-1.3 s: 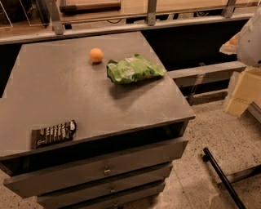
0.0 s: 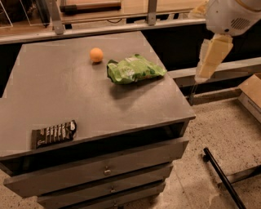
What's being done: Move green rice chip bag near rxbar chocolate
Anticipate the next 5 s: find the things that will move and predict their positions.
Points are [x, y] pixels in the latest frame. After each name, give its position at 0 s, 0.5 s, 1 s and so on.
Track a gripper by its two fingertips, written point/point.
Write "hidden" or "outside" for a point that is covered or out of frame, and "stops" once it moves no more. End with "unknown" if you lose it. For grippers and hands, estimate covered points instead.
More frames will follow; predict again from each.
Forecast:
green rice chip bag: [135, 70] [135, 70] [135, 70] [135, 70] [135, 70] [134, 70] [133, 72] [132, 71] [135, 63] [124, 63] [109, 68]
robot gripper: [200, 81]/[189, 16] [173, 78]/[156, 19] [151, 83]/[132, 28] [145, 88]/[129, 37] [142, 91]/[128, 44] [139, 90]/[127, 51] [133, 85]/[124, 59] [130, 79]/[124, 61] [134, 72]/[128, 52] [124, 73]/[116, 51] [109, 78]/[100, 54]

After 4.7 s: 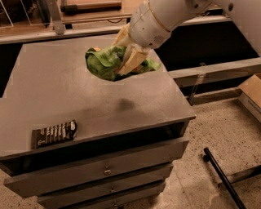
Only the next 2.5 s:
green rice chip bag: [120, 64] [103, 70] [85, 76] [71, 87] [62, 108] [61, 110]
robot gripper: [120, 74]/[112, 50] [103, 80]/[95, 56] [85, 86]/[77, 62] [69, 93]/[62, 69] [57, 103]/[51, 76] [57, 116]/[46, 66]

